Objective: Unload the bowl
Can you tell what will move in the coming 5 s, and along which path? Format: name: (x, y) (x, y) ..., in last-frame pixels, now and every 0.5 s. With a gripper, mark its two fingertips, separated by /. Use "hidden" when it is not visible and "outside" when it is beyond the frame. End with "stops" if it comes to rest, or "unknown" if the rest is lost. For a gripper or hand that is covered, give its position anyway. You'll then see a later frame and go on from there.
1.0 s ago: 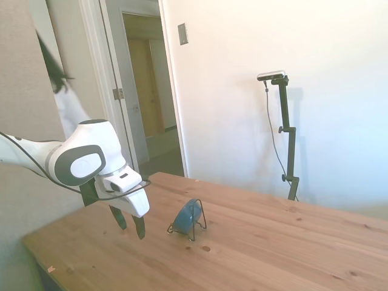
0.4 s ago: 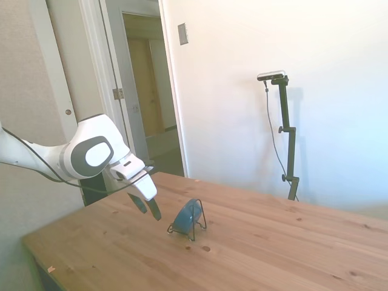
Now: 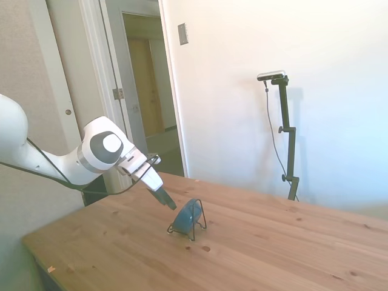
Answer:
blue bowl: (187, 216) (187, 216) (187, 216) (187, 216) (187, 216) (187, 216) (187, 216) (186, 216) (185, 209) (182, 204) (172, 203)
gripper: (173, 207)/(164, 202) (179, 208)/(173, 204) (183, 210)/(178, 206) (186, 213)/(182, 210) (186, 215)/(182, 212) (185, 216)/(183, 214) (185, 216)/(184, 216) (180, 214)/(180, 214) (178, 211)/(178, 211) (175, 205)/(175, 205) (170, 196)/(170, 196)

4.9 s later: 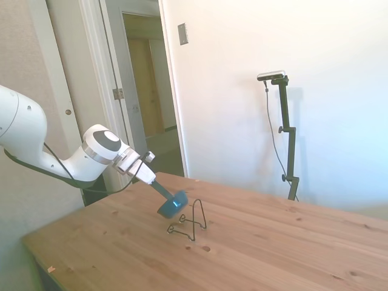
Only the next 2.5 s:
blue bowl: (173, 204) (169, 198) (178, 196) stops
gripper: (171, 197)/(171, 197) (172, 193)/(172, 193) (182, 194)/(182, 194) (187, 194)/(187, 194) (188, 196)/(188, 196) (190, 194)/(187, 191)

